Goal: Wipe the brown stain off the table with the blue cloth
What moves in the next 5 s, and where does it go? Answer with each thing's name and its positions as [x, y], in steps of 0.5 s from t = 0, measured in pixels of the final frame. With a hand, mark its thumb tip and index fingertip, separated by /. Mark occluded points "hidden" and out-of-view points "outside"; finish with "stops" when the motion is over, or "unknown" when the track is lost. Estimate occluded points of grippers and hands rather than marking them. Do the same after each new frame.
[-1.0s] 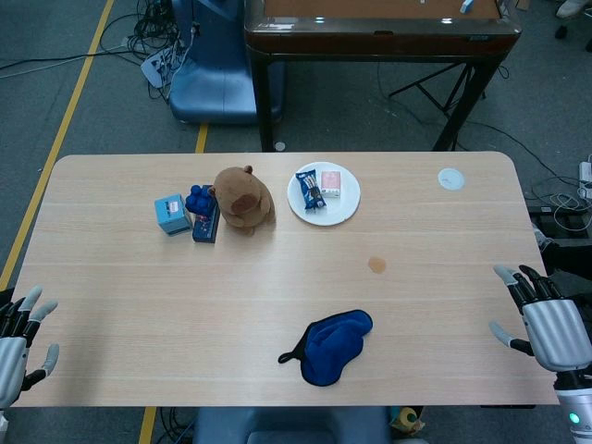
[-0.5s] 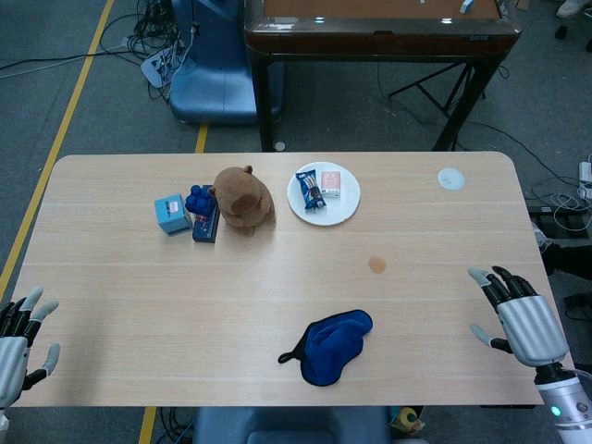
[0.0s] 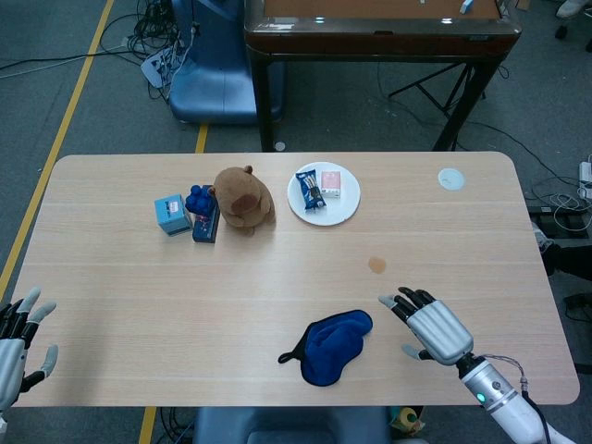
blue cloth with black trim: [331, 346] [331, 346] [331, 342] [342, 312] [368, 268] [385, 261] [375, 273] [372, 278] [383, 270] [355, 299] [329, 332]
left robot hand: [54, 347]/[55, 303] [50, 349]/[51, 306] [43, 350]/[43, 308] stops
right robot hand: [403, 347]/[379, 298] [349, 359]/[316, 316] [330, 349]/[305, 319] [337, 311]/[327, 292] [364, 266]/[358, 246] [376, 260]/[370, 241] [365, 277]/[359, 258] [364, 281]/[359, 262] [375, 273]/[370, 255] [348, 304]/[342, 284] [331, 338]/[316, 314]

